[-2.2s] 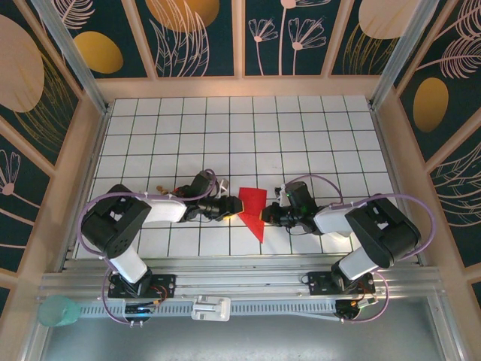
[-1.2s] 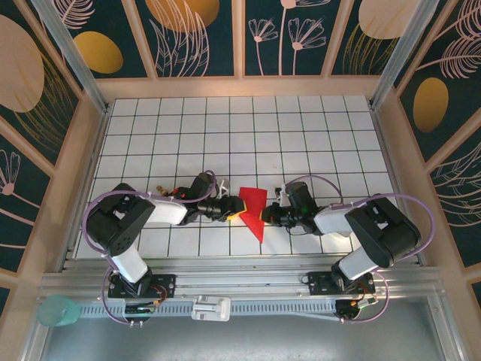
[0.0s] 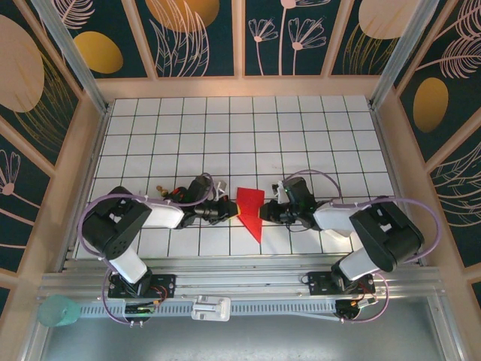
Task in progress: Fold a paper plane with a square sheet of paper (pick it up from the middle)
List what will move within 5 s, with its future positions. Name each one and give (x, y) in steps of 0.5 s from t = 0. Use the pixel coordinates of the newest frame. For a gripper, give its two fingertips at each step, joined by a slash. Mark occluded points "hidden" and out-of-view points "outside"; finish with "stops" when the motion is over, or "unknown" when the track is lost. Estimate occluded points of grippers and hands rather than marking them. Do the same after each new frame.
red folded paper: (250, 211) (238, 209) stops
robot's right gripper: (259, 214)/(261, 215) (243, 214)/(252, 211) (239, 224)/(249, 220) (241, 221)/(248, 218) (242, 221)/(250, 217) (243, 223)/(251, 219) (244, 220)/(250, 217) (247, 219)/(250, 217) stops

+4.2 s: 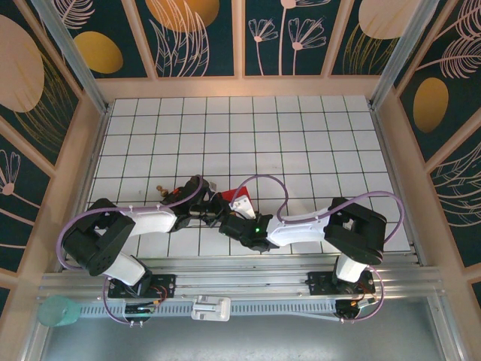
robot's left gripper: (234, 211)/(235, 211) (234, 211)/(235, 211) (235, 212)/(235, 212) (236, 209)/(239, 206) (238, 210)/(240, 209) (240, 211)/(240, 211) (240, 213)/(240, 213) (239, 214)/(241, 213) (232, 206)/(240, 200) (229, 211)/(235, 206) (242, 208)/(245, 207)

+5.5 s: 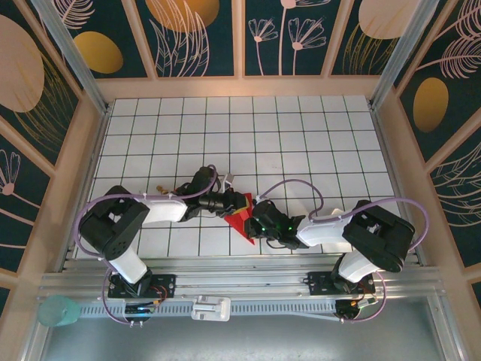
robot's left gripper: (247, 206)/(249, 205) (247, 209)/(249, 207) (247, 209)/(250, 207) (244, 200)/(249, 196) (228, 212)/(229, 212) (233, 218)/(233, 218) (232, 220)/(233, 219) (233, 220)/(233, 219) (233, 220)/(233, 219) (234, 217)/(234, 217) (235, 210)/(236, 209)

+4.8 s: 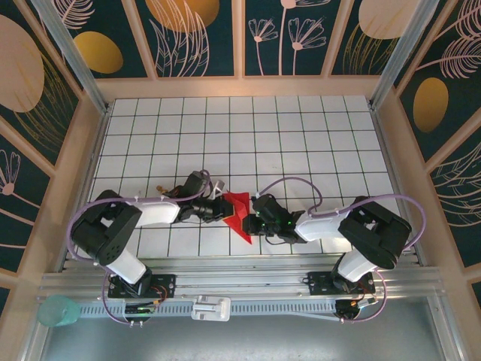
robot's left gripper: (233, 214)/(235, 213) (242, 206)/(243, 206) (244, 209)/(244, 208) (243, 209)/(243, 208) (242, 210)/(242, 209) (242, 210)/(242, 210) (242, 210)/(242, 210) (242, 210)/(242, 210) (243, 208)/(245, 206) (243, 200)/(245, 199) (236, 205)/(238, 204)

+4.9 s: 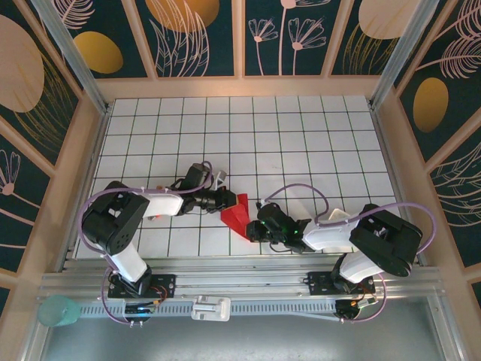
red folded paper: (236, 215) (237, 212) (237, 212) (238, 212) (238, 211) (238, 211) (238, 211) (237, 212) (237, 212) (240, 209) (244, 208)
robot's left gripper: (237, 203)/(238, 202) (236, 198)/(241, 196) (235, 202)/(236, 202) (236, 206)/(237, 206) (237, 206)/(237, 206) (237, 206)/(237, 206) (237, 206)/(237, 206) (237, 206)/(237, 206) (236, 206)/(237, 206) (240, 199)/(242, 198) (242, 195)/(244, 193)
robot's right gripper: (248, 230)/(249, 230) (250, 225)/(251, 225) (250, 228)/(252, 227) (250, 227)/(252, 227) (246, 223)/(251, 222) (244, 216)/(248, 216) (248, 222)/(250, 222) (247, 224)/(247, 224) (243, 226)/(243, 226) (252, 219)/(252, 219) (257, 218)/(257, 218)

